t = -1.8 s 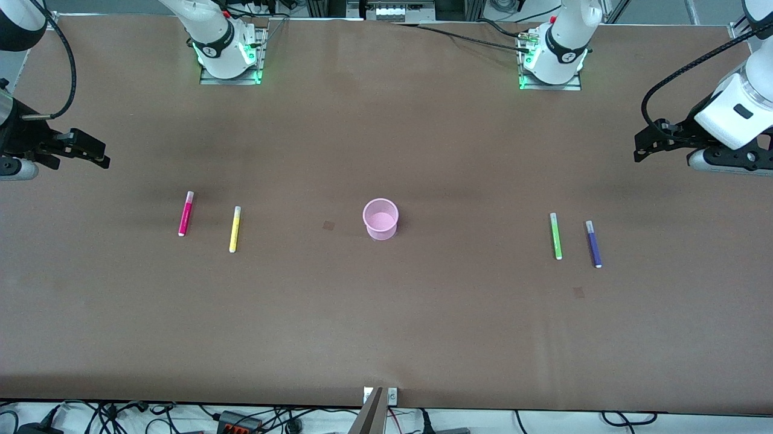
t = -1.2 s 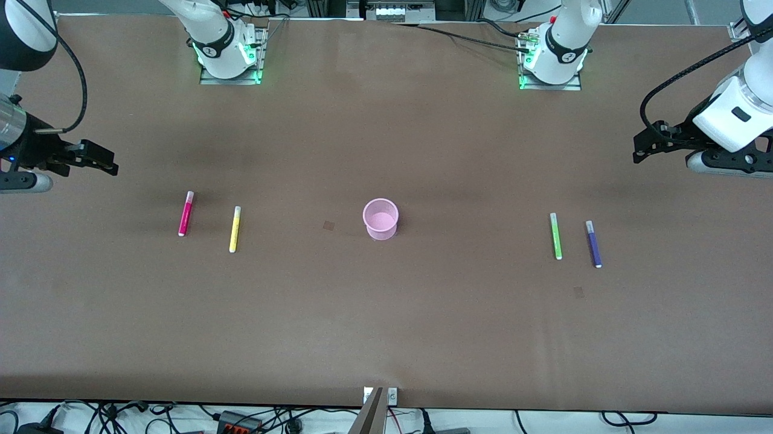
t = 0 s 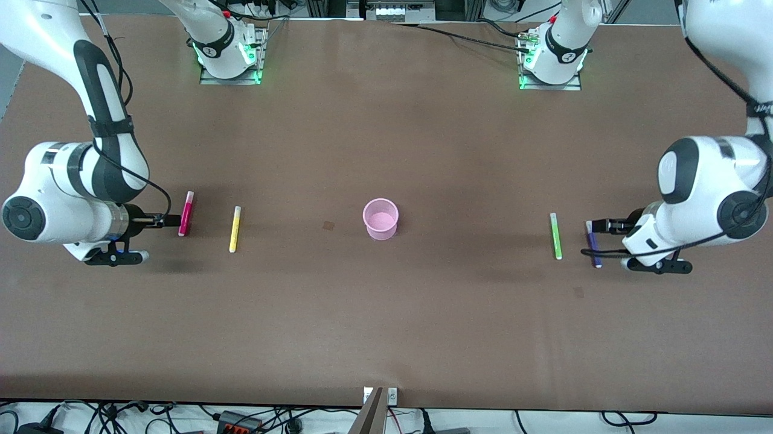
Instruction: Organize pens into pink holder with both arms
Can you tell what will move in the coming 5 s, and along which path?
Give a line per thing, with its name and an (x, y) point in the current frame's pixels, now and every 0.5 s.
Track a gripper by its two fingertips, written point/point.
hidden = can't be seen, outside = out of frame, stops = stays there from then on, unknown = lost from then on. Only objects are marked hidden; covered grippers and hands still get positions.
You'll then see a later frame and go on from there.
pink pen: (186, 213) (186, 213) (186, 213) (186, 213) (186, 213) (186, 213) (182, 213) (177, 222) (214, 229) (248, 231) (266, 232)
purple pen: (593, 244) (593, 244) (593, 244) (593, 244) (594, 242) (586, 235) (500, 215) (414, 214) (375, 218) (368, 221) (365, 214)
robot's left gripper: (595, 230)/(632, 232) (582, 259)/(614, 260) (585, 263)/(608, 264) (591, 261)/(599, 261) (591, 260)/(597, 260) (580, 254)/(587, 255) (488, 228)/(494, 232) (405, 206)/(409, 213) (359, 209)/(359, 216) (359, 217)/(359, 224) (351, 204)/(350, 211)
robot's right gripper: (143, 221)/(177, 221) (157, 225)/(188, 225) (163, 224)/(193, 224) (167, 223)/(188, 224) (170, 223)/(187, 224) (174, 223)/(185, 223) (176, 223)/(182, 223) (171, 230)/(177, 228) (211, 244)/(217, 240) (252, 240)/(256, 234) (275, 239)/(279, 232)

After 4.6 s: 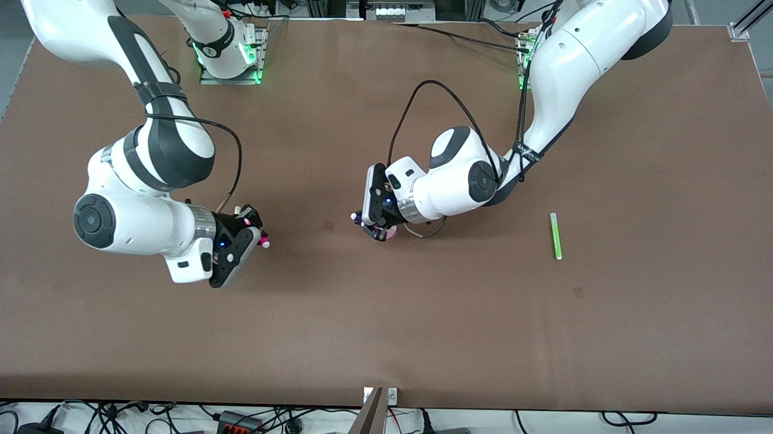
pink pen: (256, 231) (270, 232) (278, 233) (282, 234) (296, 237) (327, 231) hidden hidden hidden hidden hidden
robot's left gripper: (357, 215)/(356, 222) (351, 199)/(350, 205) (359, 206)/(357, 212) (362, 208)/(358, 220) (374, 201)/(365, 234) (420, 194)/(412, 231) (463, 200)/(466, 239) (527, 211)/(538, 249) (566, 207)/(588, 242) (603, 206)/(638, 233) (616, 204)/(659, 217)
robot's right gripper: (258, 241)/(262, 234) (276, 239)/(279, 232) (279, 238)/(282, 231) (281, 238)/(284, 232) (297, 240)/(300, 233) (334, 232)/(336, 225) (386, 219)/(387, 211) (416, 207)/(417, 201) (408, 217)/(409, 211) stops

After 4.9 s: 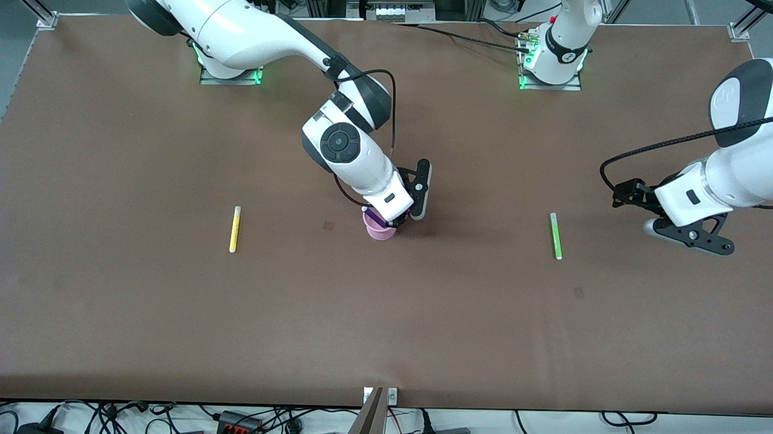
robot's left gripper: (615, 203)/(658, 218) (624, 205)/(669, 214) (672, 192)/(721, 195) (691, 173)/(742, 175) (679, 165)/(729, 169) (674, 165)/(724, 168) (668, 164)/(718, 168) (668, 163)/(718, 167) (668, 163)/(718, 167) (666, 163)/(716, 167) (660, 165)/(710, 170)
robot's right gripper: (407, 216)/(408, 209) (404, 212)/(405, 206) (401, 213)/(402, 207) (397, 214)/(398, 208) (396, 215)/(397, 209) (392, 220)/(395, 207) (390, 227)/(397, 195) (380, 222)/(396, 189) (307, 236)/(338, 212) (240, 226)/(277, 217) (194, 216)/(236, 214)

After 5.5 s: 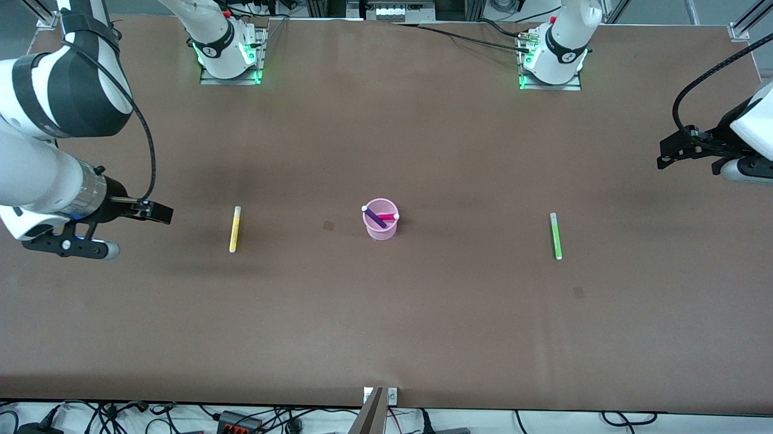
robot's right gripper: (123, 212)/(167, 219) (62, 195)/(111, 203) (27, 179)/(76, 183) (45, 165)/(92, 167) (47, 161)/(94, 163) stops

